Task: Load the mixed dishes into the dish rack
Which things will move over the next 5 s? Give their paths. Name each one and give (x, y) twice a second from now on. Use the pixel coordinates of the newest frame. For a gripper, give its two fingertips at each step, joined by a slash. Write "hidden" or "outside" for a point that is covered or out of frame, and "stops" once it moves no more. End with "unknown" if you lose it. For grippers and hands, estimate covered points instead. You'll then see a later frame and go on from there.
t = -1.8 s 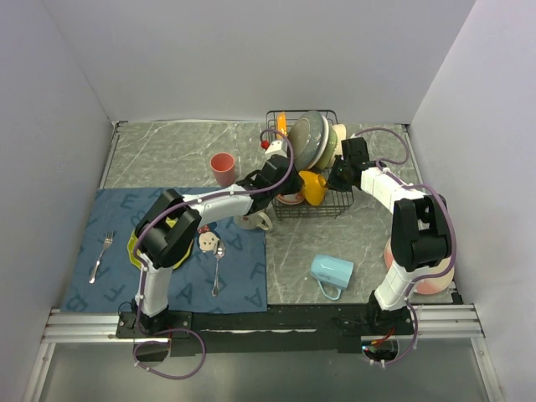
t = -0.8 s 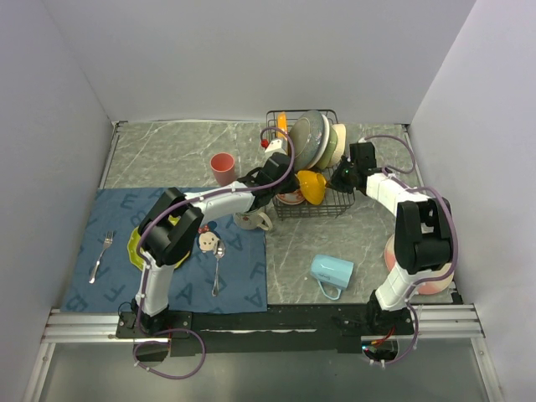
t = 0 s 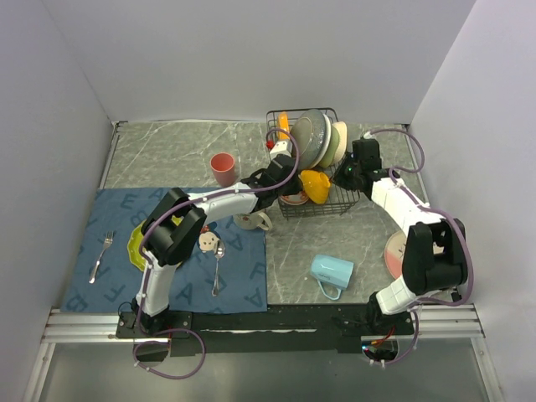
yellow bowl: (315, 186) (315, 187) (314, 187) (314, 187) (317, 186) (319, 185) (320, 186) (320, 187) (323, 184) (328, 181) (333, 187)
robot's left gripper: (301, 185)/(301, 185) (298, 187)/(308, 185) (299, 196)/(313, 195) (304, 194)/(312, 192) (312, 191)/(312, 191) (314, 189)/(315, 189) (314, 189)/(319, 187) (321, 187)/(322, 187) (318, 183)/(319, 182) (330, 179)/(330, 179) (336, 187)/(336, 187)
robot's right gripper: (332, 180)/(332, 180) (328, 184)/(330, 186) (327, 185)/(327, 185) (325, 186)/(325, 186) (329, 185)/(329, 185) (337, 170)/(349, 178) (341, 167)/(352, 175) (343, 168)/(354, 176) (346, 167)/(357, 175) (349, 167)/(360, 175) (352, 167)/(362, 176)

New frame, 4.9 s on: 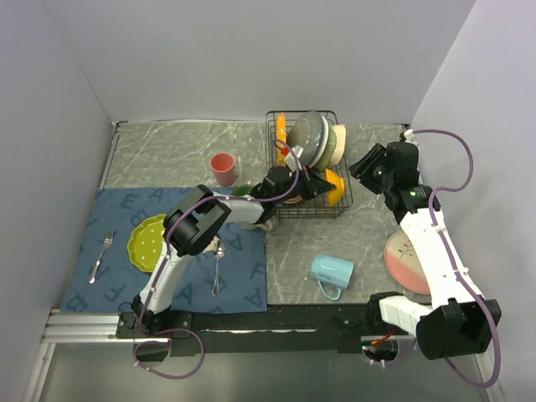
yellow bowl: (333, 187) (334, 185) (335, 183) (335, 183) (330, 182) (326, 182) (326, 182) (326, 182) (324, 185) (321, 187) (319, 188)
robot's left gripper: (335, 187)/(335, 187) (336, 188)/(337, 188) (333, 183)/(333, 183) (334, 183)/(334, 183) (325, 187)/(333, 184) (313, 192)/(329, 188) (302, 187)/(321, 182) (301, 183)/(315, 180) (324, 167)/(334, 166) (317, 175)/(324, 174) (313, 177)/(320, 176)
robot's right gripper: (351, 167)/(362, 176) (352, 170)/(362, 178) (352, 172)/(362, 180) (352, 172)/(362, 180) (350, 171)/(361, 178) (349, 170)/(360, 178) (347, 171)/(357, 179) (346, 173)/(356, 181) (349, 172)/(359, 180) (349, 173)/(359, 180) (342, 177)/(352, 184)

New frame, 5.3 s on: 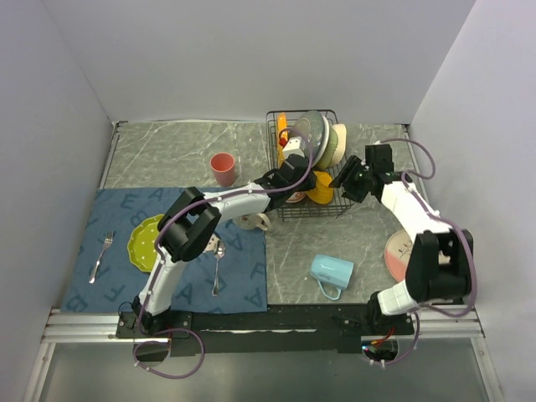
yellow bowl: (320, 188) (319, 187) (317, 190) (315, 197) (318, 203) stops
robot's left gripper: (312, 179)/(316, 179) (309, 185)/(310, 185) (300, 200)/(300, 200) (292, 198)/(293, 198) (290, 193)/(291, 193) (300, 192)/(300, 192) (291, 192)/(304, 192) (257, 162)/(284, 158) (217, 168)/(244, 160) (196, 172)/(219, 158) (208, 168)/(219, 161)
robot's right gripper: (331, 185)/(343, 194) (323, 175)/(337, 186) (316, 174)/(334, 181) (320, 181)/(338, 185) (317, 185)/(335, 187) (319, 196)/(337, 196) (324, 176)/(351, 181) (330, 173)/(360, 178) (317, 207)/(343, 210) (310, 209)/(337, 212) (310, 206)/(336, 209)

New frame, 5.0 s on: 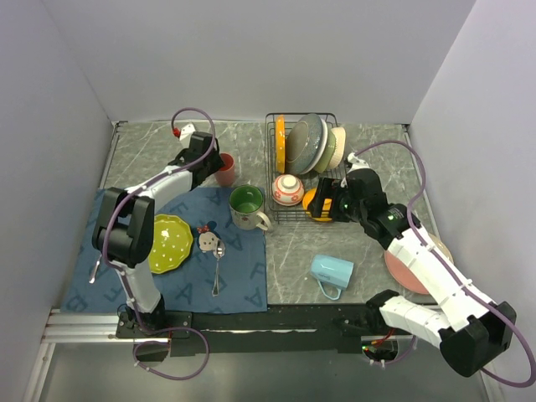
pink cup: (223, 168) (229, 159) (237, 139) (256, 152) (269, 173) (271, 178) (272, 175) (276, 178) (281, 182) (287, 187) (292, 192)
robot's left gripper: (208, 168)/(219, 161) (214, 165)/(214, 165) (218, 144)/(218, 144) (246, 143)/(246, 143) (256, 157)/(256, 157) (260, 159)/(260, 160) (259, 157)/(259, 157) (261, 151)/(261, 162) (214, 140)/(236, 137) (192, 150)/(219, 142) (196, 154)/(224, 147)
robot's right gripper: (310, 206)/(336, 209) (313, 203)/(339, 207) (312, 192)/(339, 195) (290, 175)/(307, 166) (290, 178)/(299, 157) (282, 191)/(282, 166) (284, 194)/(282, 172) (284, 190)/(285, 171) (296, 165)/(310, 157) (297, 179)/(318, 175) (295, 190)/(315, 184)

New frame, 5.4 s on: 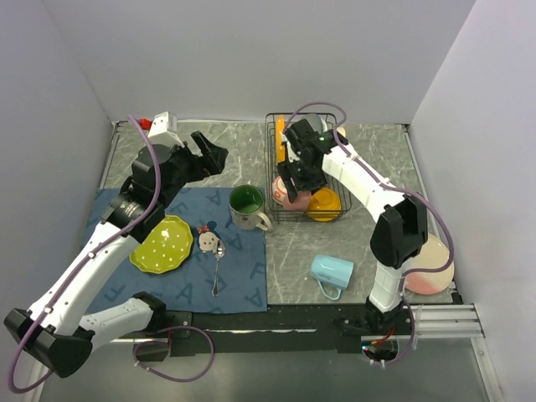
pink cup: (296, 195) (295, 195) (294, 194) (292, 193) (291, 193) (289, 192) (288, 191) (286, 191) (285, 190) stops
robot's left gripper: (198, 157)/(226, 150) (198, 157)/(226, 150) (198, 157)/(226, 150) (198, 159)/(226, 153) (195, 161)/(223, 155) (194, 162)/(222, 155) (195, 163)/(222, 157) (194, 163)/(221, 156) (193, 163)/(221, 156) (197, 163)/(224, 156) (233, 163)/(259, 161)
robot's right gripper: (292, 200)/(311, 193) (287, 206)/(305, 199) (287, 205)/(305, 198) (291, 197)/(310, 190) (299, 198)/(317, 192) (299, 206)/(316, 199) (303, 198)/(322, 192) (319, 173)/(339, 169) (314, 167)/(335, 163) (313, 173)/(334, 170) (297, 194)/(316, 188)

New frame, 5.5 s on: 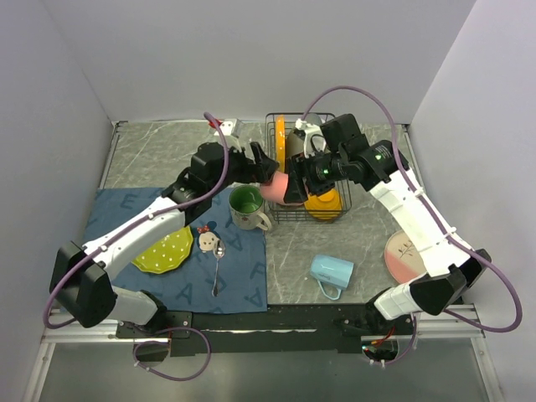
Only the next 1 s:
robot's left gripper: (253, 162)/(278, 164) (256, 174)/(281, 177) (232, 171)/(259, 167)
robot's right gripper: (285, 199)/(302, 192) (283, 182)/(300, 176) (308, 178)/(308, 178)

